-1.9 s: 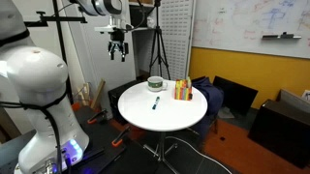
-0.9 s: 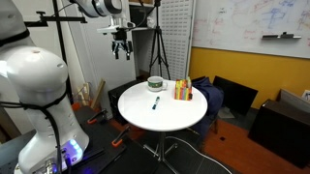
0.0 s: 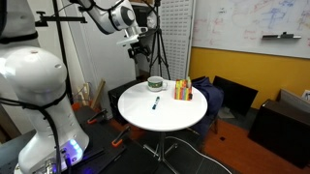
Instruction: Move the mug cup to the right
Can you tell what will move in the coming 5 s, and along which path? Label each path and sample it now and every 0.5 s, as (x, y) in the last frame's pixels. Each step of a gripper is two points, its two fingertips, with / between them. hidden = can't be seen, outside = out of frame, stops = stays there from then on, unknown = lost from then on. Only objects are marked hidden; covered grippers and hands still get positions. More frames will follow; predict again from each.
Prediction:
gripper: (149, 62)/(138, 63) (154, 62)/(142, 66) (155, 62)/(144, 67) (154, 67)/(143, 71) (154, 68)/(143, 72) (154, 71)/(144, 75) (155, 74)/(146, 77) (153, 79)/(143, 82) (153, 82)/(144, 85) (154, 84)/(147, 87) (152, 85)/(150, 86)

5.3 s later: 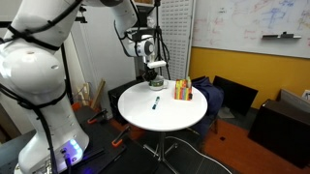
white and green mug: (157, 83) (157, 83) (157, 83) (156, 83) (155, 84) (152, 85) (150, 86) (147, 87) (143, 89) (140, 91) (137, 93)
gripper: (151, 85)/(150, 86) (151, 85)/(150, 86) (151, 85)/(150, 86) (151, 86)/(150, 86) (149, 86)/(148, 87) (147, 87)/(146, 88) (144, 89)/(143, 89) (140, 90)/(139, 90) (137, 92)/(135, 92) (133, 93)/(132, 94) (132, 99)/(126, 100)

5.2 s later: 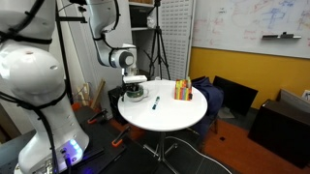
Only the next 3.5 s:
gripper: (133, 99)/(124, 101) (134, 98)/(122, 100) (133, 98)/(120, 100) (133, 95)/(120, 97) (133, 90)/(120, 93) (136, 85)/(122, 88) (139, 82)/(125, 85) (142, 81)/(128, 83)

